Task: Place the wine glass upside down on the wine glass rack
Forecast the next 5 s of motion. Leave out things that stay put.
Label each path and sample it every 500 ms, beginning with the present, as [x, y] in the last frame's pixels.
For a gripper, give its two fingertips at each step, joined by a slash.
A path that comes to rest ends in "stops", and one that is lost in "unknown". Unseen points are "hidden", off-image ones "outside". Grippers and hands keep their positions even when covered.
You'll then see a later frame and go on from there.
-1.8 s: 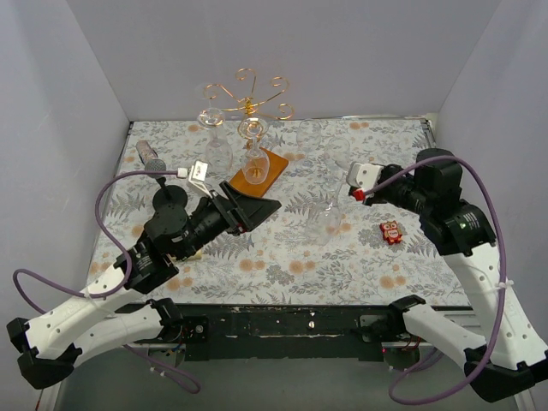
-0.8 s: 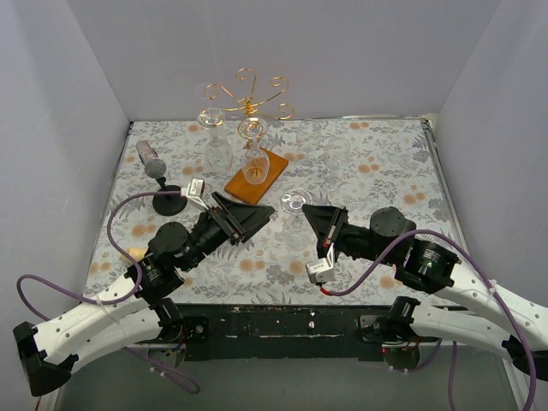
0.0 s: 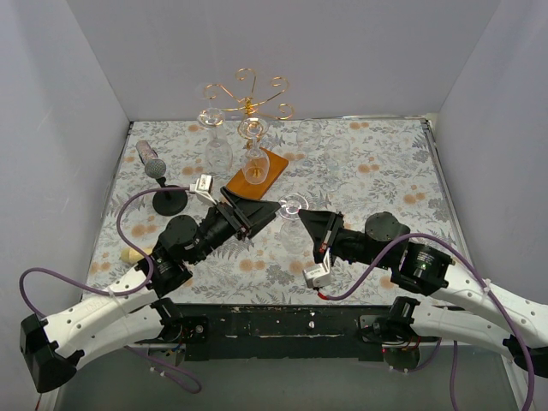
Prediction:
clear wine glass: [294, 226] [291, 227] [289, 227] [288, 229] [278, 227] [275, 217] [275, 211] [278, 197] [284, 173] [290, 149] [293, 104]
robot's left gripper: [274, 212]/[279, 203] [282, 212]/[285, 206] [281, 208]/[282, 206] [282, 212]/[282, 211] [271, 213]/[271, 212] [266, 209]/[266, 209] [267, 204]/[267, 203] [269, 193]/[269, 193] [273, 172]/[273, 172] [278, 145]/[278, 145] [280, 97]/[281, 97]
robot's right gripper: [297, 214]/[297, 214] [295, 216]/[295, 216] [295, 217]/[295, 217] [296, 224]/[295, 223] [297, 229]/[296, 219] [310, 206]/[313, 183] [339, 168]/[357, 143] [367, 178]/[389, 165] [374, 193]/[397, 184] [373, 202]/[395, 194] [372, 206]/[392, 197]

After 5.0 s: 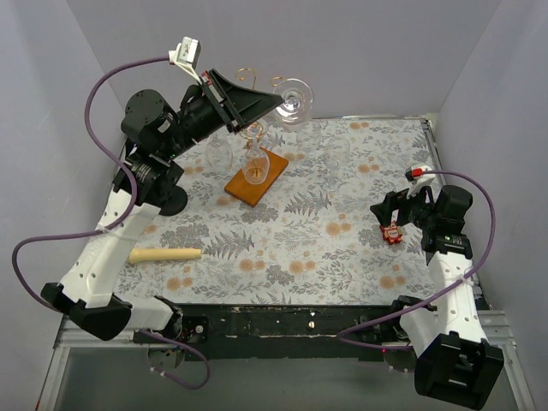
clear wine glass: [293, 104] [255, 70] [216, 36] [212, 48] [216, 60] [225, 72] [232, 79] [248, 89] stops
robot's left gripper: [280, 97]/[281, 96] [242, 45]/[242, 45] [198, 20]/[198, 19] [198, 30]/[198, 29] [204, 44]/[204, 43] [216, 53]/[216, 51] [223, 58]/[224, 57] [240, 68]/[241, 67] [243, 65]/[244, 64] [243, 66]/[243, 65] [238, 64]/[239, 63]

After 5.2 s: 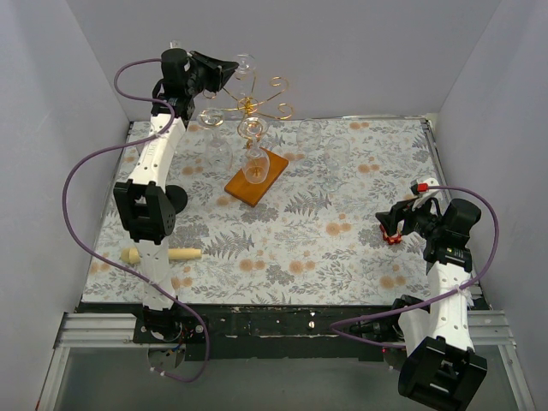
robot's left gripper: [235, 65]/[235, 64] [232, 67]/[232, 66] [231, 68]/[231, 67] [231, 71]/[231, 69] [231, 73]/[232, 70] [229, 74]/[230, 70] [220, 65]/[222, 59] [199, 67]/[202, 54] [173, 101]/[186, 87] [185, 157]/[207, 159] [197, 190]/[219, 194]

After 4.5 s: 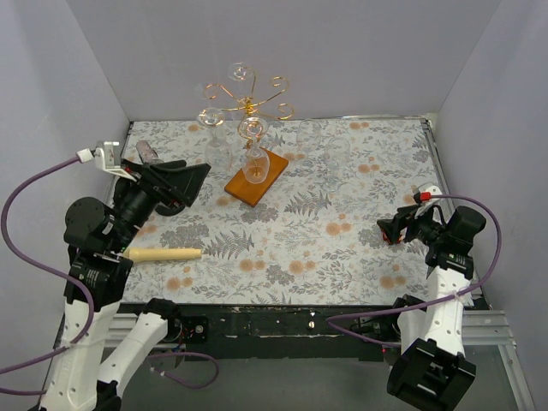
robot's left gripper: [185, 160]/[208, 162] [197, 190]/[219, 194] [205, 199]/[226, 203] [210, 203]/[229, 205] [211, 205]/[229, 205] [213, 210]/[231, 209] [212, 213]/[230, 210] stops
robot's right gripper: [378, 220]/[397, 209] [381, 220]/[399, 206] [380, 220]/[396, 203] [367, 219]/[377, 197] [361, 216]/[368, 193] [356, 218]/[361, 195] [355, 208]/[362, 185] [354, 184]/[367, 167] [349, 172]/[364, 159] [348, 159]/[368, 148] [344, 143]/[356, 138]

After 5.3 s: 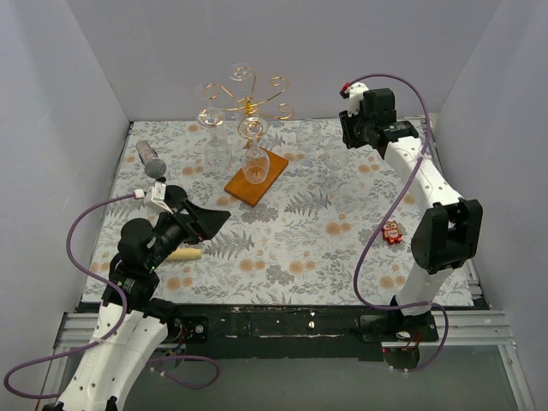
robot's right gripper: [343, 140]/[350, 137] [343, 143]/[349, 140] [342, 143]/[349, 140] [342, 147]/[348, 144] [342, 145]/[349, 142] [342, 145]/[349, 142] [343, 142]/[349, 138] [335, 147]/[354, 132] [350, 134]/[358, 128] [342, 141]/[350, 137] [342, 138]/[350, 134]

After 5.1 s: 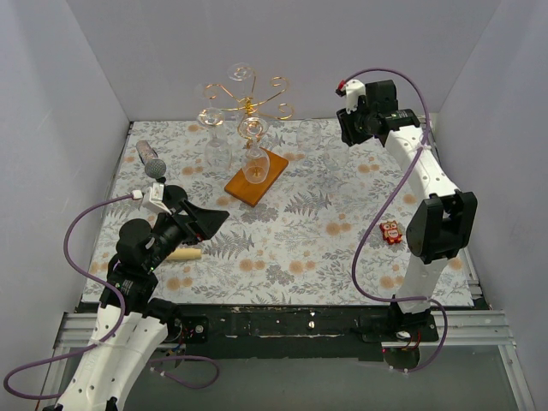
clear wine glass: [336, 162] [336, 162] [336, 162] [339, 164] [340, 172] [335, 186] [333, 199] [331, 208] [329, 212] stops
robot's left gripper: [209, 216]/[227, 211] [209, 216]/[227, 211] [209, 216]/[227, 211] [209, 217]/[227, 212] [216, 218]/[230, 213] [231, 233]/[241, 223] [254, 249]/[265, 240] [261, 254]/[273, 244] [264, 259]/[275, 249] stops
robot's right gripper: [343, 139]/[350, 135] [345, 141]/[348, 139] [345, 143]/[350, 140] [348, 143]/[348, 143] [352, 148]/[352, 148] [351, 168]/[351, 168] [351, 176]/[351, 176] [350, 183]/[350, 183] [349, 187]/[349, 187] stops

